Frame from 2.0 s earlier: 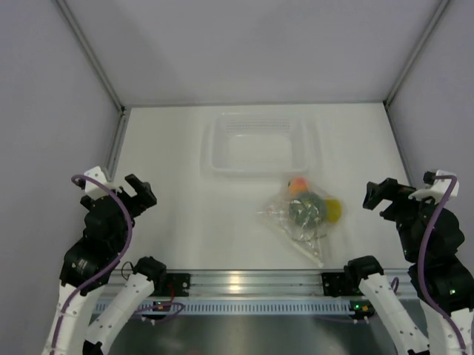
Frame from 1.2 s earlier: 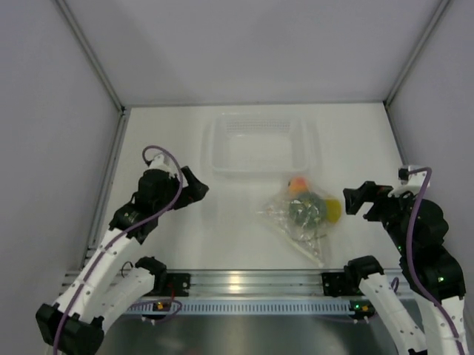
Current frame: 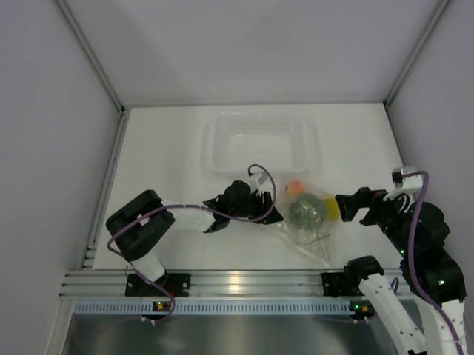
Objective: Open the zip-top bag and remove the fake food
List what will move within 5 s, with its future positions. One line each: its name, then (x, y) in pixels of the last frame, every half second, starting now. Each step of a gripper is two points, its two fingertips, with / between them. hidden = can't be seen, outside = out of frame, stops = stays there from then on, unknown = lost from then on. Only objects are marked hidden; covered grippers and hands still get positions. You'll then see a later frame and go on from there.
clear zip-top bag with white dots: (305, 219) (291, 215) (243, 200) (225, 189) (224, 191) (233, 194) (233, 190) (234, 191) (241, 194) (244, 201) (264, 210)
green toy melon with stem: (307, 212) (295, 208) (246, 199) (226, 186) (227, 189) (236, 192) (235, 189) (236, 191) (245, 195) (250, 200) (269, 211)
orange toy peach: (296, 189) (276, 193) (210, 211) (191, 204) (188, 208) (196, 208) (195, 202) (198, 202) (210, 202) (217, 204) (247, 219)
yellow toy fruit: (330, 209) (306, 206) (228, 211) (214, 202) (215, 206) (228, 211) (226, 205) (233, 208) (254, 213) (259, 219) (284, 228)
robot's left gripper: (276, 217)/(283, 219) (278, 206)/(278, 206) (238, 185)/(238, 185) (211, 174)/(211, 174) (211, 171)/(211, 171) (222, 174)/(222, 174) (223, 172)/(223, 172) (221, 171)/(221, 171) (209, 170)/(218, 166) (226, 168)/(247, 186) (214, 159)/(237, 180)
robot's right gripper: (337, 194)/(366, 192) (326, 201)/(352, 194) (306, 209)/(319, 188) (295, 198)/(307, 178) (285, 200)/(291, 180) (286, 194)/(291, 175) (288, 188)/(290, 180) (290, 186)/(291, 184) (291, 183)/(292, 181) (278, 194)/(278, 192) (287, 192)/(289, 190)

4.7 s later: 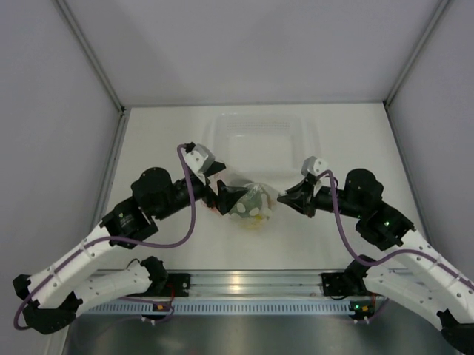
clear zip-top bag with white dots: (243, 200) (282, 220) (295, 229) (286, 230) (279, 229) (277, 229) (278, 231) (278, 231) (278, 232) (286, 232) (289, 226)
green toy melon with stem: (250, 200) (286, 221) (291, 231) (283, 230) (276, 229) (275, 230) (276, 232) (276, 232) (276, 232) (283, 232) (286, 228)
orange toy peach: (214, 203) (276, 234) (296, 248) (287, 245) (279, 241) (278, 241) (279, 245) (279, 246) (279, 246) (286, 246) (287, 242)
yellow toy fruit: (254, 220) (311, 235) (317, 243) (308, 242) (300, 240) (299, 240) (300, 242) (300, 243) (300, 243) (308, 243) (311, 240)
robot's left gripper: (227, 166)/(247, 188) (182, 150)/(208, 166) (258, 181)/(265, 213) (273, 198)/(276, 220) (275, 212)/(275, 212) (272, 206)/(273, 219) (275, 187)/(278, 215) (281, 193)/(282, 213) (284, 200)/(284, 207) (285, 203)/(285, 203) (277, 204)/(277, 204)
robot's right gripper: (278, 197)/(279, 195) (292, 192)/(293, 190) (282, 201)/(282, 201) (280, 207)/(281, 206) (281, 209)/(282, 207) (282, 210)/(282, 210) (281, 210)/(281, 209) (282, 211)/(282, 210) (282, 211)/(282, 211) (286, 209)/(286, 209) (295, 203)/(295, 203)

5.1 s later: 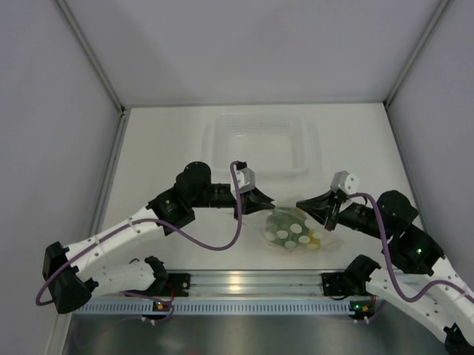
clear zip-top bag with white dots: (289, 225) (300, 224) (305, 226) (308, 228) (306, 233) (301, 233) (294, 227) (268, 212) (263, 214) (264, 218) (265, 220)
green toy melon with stem: (287, 227) (295, 223) (304, 226) (305, 226) (299, 232) (294, 233) (289, 228) (274, 215) (264, 212) (265, 217) (264, 221)
orange toy peach: (287, 241) (284, 240) (292, 243) (298, 239) (293, 246) (289, 250) (285, 246) (279, 238) (282, 233) (267, 244) (259, 251)
yellow toy fruit: (311, 240) (316, 242) (324, 246) (329, 245) (325, 250) (320, 250) (314, 241) (296, 214) (277, 218) (264, 231) (257, 238)
robot's left gripper: (274, 203)/(274, 204) (250, 198)/(250, 198) (245, 202)/(245, 202) (247, 187)/(254, 204) (265, 193)/(267, 209) (273, 203)/(274, 215) (267, 210)/(267, 210) (247, 203)/(247, 203) (248, 211)/(248, 211) (255, 207)/(255, 207) (262, 208)/(262, 208)
robot's right gripper: (297, 202)/(297, 202) (317, 199)/(317, 198) (327, 202)/(327, 201) (314, 208)/(314, 207) (309, 212)/(309, 211) (306, 211)/(307, 211) (298, 201)/(298, 201) (279, 180)/(283, 176) (272, 164)/(275, 162) (246, 196)/(247, 195) (265, 199)/(266, 199)

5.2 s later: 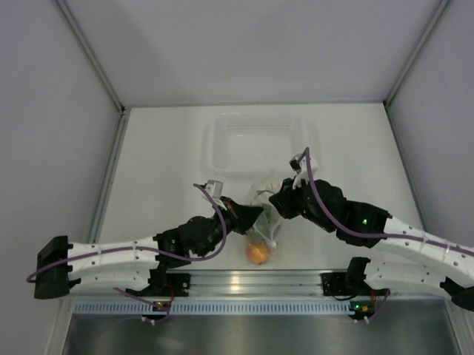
clear zip-top bag with white dots: (265, 219) (265, 220) (264, 220) (264, 223) (263, 225) (261, 228) (259, 230) (259, 228) (262, 224) (266, 221) (265, 220)
orange toy peach: (258, 252) (258, 253) (258, 253) (258, 254) (255, 255) (249, 257) (246, 258) (245, 257) (247, 254) (255, 250) (255, 250)
yellow toy fruit: (256, 238) (256, 239) (255, 239) (254, 240) (252, 241) (248, 243) (244, 243) (242, 242) (244, 240) (251, 236) (251, 236)
robot's left gripper: (262, 207)/(262, 207) (263, 208)/(263, 208) (263, 208)/(263, 208) (264, 209)/(264, 209) (264, 209)/(264, 209) (265, 210)/(265, 210) (266, 211)/(266, 211) (266, 211)/(266, 211) (258, 211)/(258, 211) (254, 209)/(254, 209) (249, 210)/(249, 210)
robot's right gripper: (270, 197)/(272, 196) (271, 192)/(275, 190) (272, 189)/(277, 187) (271, 193)/(276, 189) (274, 201)/(282, 195) (276, 210)/(283, 204) (280, 207)/(281, 207) (280, 202)/(280, 202) (287, 197)/(288, 196) (292, 188)/(292, 187) (289, 182)/(289, 181)

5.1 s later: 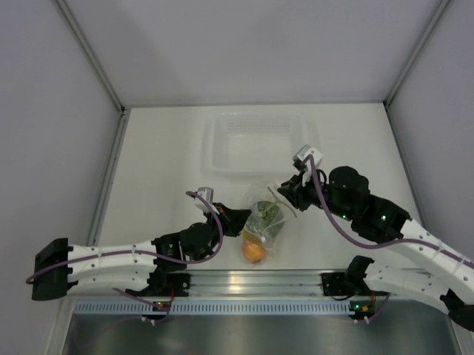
clear zip-top bag with white dots: (264, 220) (264, 222) (263, 224) (259, 228) (254, 232) (255, 231) (267, 222) (280, 207) (278, 213) (271, 225) (268, 228)
green toy melon with stem: (267, 218) (266, 219) (266, 221) (262, 225) (257, 228) (258, 226) (269, 216) (278, 200) (271, 207) (266, 210) (259, 200)
orange toy peach: (254, 251) (254, 251) (253, 252) (247, 254) (241, 256) (243, 255) (258, 249) (288, 231) (291, 231) (283, 243) (276, 247)
yellow toy fruit: (251, 236) (251, 236) (250, 237) (244, 239) (237, 241) (239, 240) (254, 234) (282, 220) (285, 219) (282, 225) (278, 223)
robot's right gripper: (279, 188)/(282, 184) (270, 196)/(277, 190) (277, 200)/(284, 195) (277, 204)/(283, 201) (278, 211)/(282, 209) (279, 209)/(279, 209) (283, 193)/(284, 193) (293, 177)/(294, 177) (271, 188)/(271, 188) (249, 202)/(250, 201) (274, 174)/(275, 174)

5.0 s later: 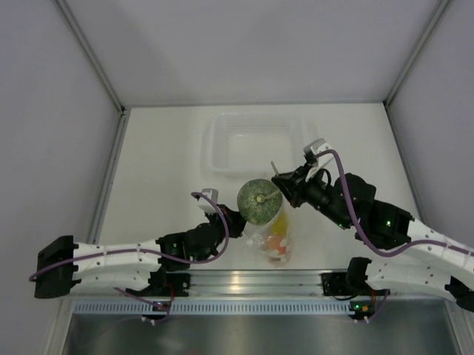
clear zip-top bag with white dots: (268, 228) (266, 222) (263, 214) (261, 213) (261, 213) (261, 214) (263, 213) (264, 208) (276, 199) (289, 197) (288, 200)
green toy melon with stem: (260, 201) (266, 172) (275, 147) (254, 144) (235, 138) (235, 138) (241, 135) (239, 139) stops
orange toy peach: (276, 247) (278, 243) (280, 237) (278, 236) (277, 236) (275, 236) (268, 238) (257, 238) (266, 232) (281, 227) (280, 230)
yellow toy fruit: (278, 223) (275, 219) (271, 214) (269, 213) (269, 213) (267, 213) (261, 216) (256, 220) (263, 219) (278, 214) (278, 217)
robot's left gripper: (248, 212)/(248, 212) (242, 215)/(242, 215) (238, 211)/(238, 211) (239, 211)/(239, 211) (241, 212)/(241, 212) (242, 212)/(242, 212) (248, 207)/(248, 207) (260, 196)/(260, 196) (273, 190)/(273, 190) (287, 187)/(287, 187) (274, 190)/(274, 190)
robot's right gripper: (274, 176)/(275, 175) (286, 132)/(287, 132) (292, 116)/(293, 116) (269, 125)/(270, 125) (242, 120)/(243, 120) (230, 125)/(245, 122) (259, 99)/(274, 95) (283, 158)/(289, 156) (285, 178)/(287, 178) (281, 184)/(283, 184) (291, 187)/(292, 187)

